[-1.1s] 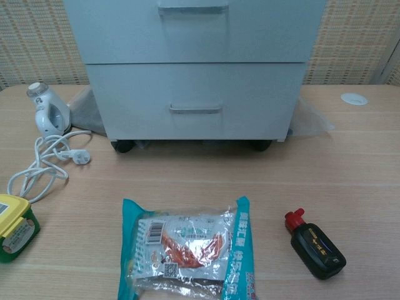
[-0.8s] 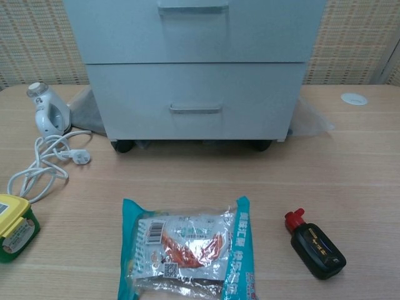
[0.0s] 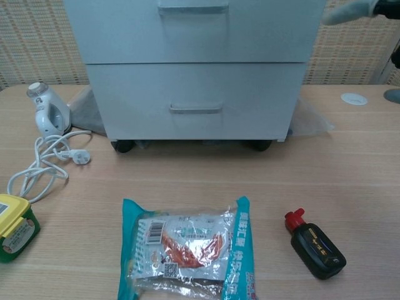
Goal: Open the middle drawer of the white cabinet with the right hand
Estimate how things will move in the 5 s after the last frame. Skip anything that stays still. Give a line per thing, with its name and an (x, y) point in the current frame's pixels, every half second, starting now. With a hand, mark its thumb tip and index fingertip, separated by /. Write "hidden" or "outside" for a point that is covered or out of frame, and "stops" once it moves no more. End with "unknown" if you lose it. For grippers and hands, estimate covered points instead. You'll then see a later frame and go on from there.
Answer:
white middle drawer: (195, 29) (195, 29) (195, 29) (195, 29) (195, 29) (195, 29) (195, 31) (194, 34) (194, 39) (194, 44) (194, 49)
right robot hand: (385, 94)/(324, 21) (304, 58)/(251, 11) (271, 42)/(225, 11) (259, 25)/(220, 4) (249, 23)/(216, 4) (247, 29)/(215, 8) (250, 35)/(217, 9) (258, 43)/(221, 14) (268, 53)/(225, 20) (277, 63)/(228, 27) (283, 74)/(229, 35)

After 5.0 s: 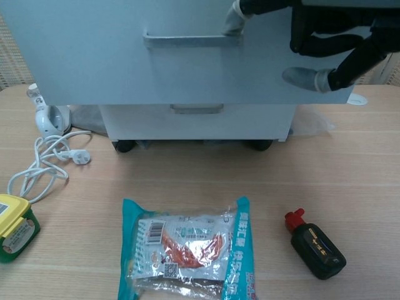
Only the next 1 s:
right robot hand: (283, 74)/(229, 35) (292, 53)/(224, 22) outside

